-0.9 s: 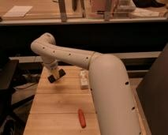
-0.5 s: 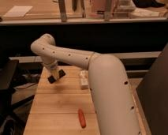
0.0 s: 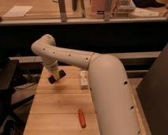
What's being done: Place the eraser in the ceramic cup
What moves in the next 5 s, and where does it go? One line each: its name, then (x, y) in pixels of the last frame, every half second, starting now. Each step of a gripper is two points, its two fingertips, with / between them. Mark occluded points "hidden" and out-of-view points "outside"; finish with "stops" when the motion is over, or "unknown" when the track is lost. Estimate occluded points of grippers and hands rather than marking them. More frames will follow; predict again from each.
black eraser: (57, 77) (57, 76) (56, 76) (56, 75) (55, 75) (55, 74) (54, 74) (54, 73) (53, 73) (53, 72) (52, 71)
robot's right gripper: (53, 79)/(53, 78) (53, 77)/(52, 76) (50, 74)/(49, 73) (46, 71)/(45, 70) (45, 69)/(44, 68) (46, 70)/(45, 69) (47, 71)/(46, 70) (47, 71)/(46, 70) (47, 72)/(46, 71) (48, 72)/(46, 71) (48, 73)/(46, 70)

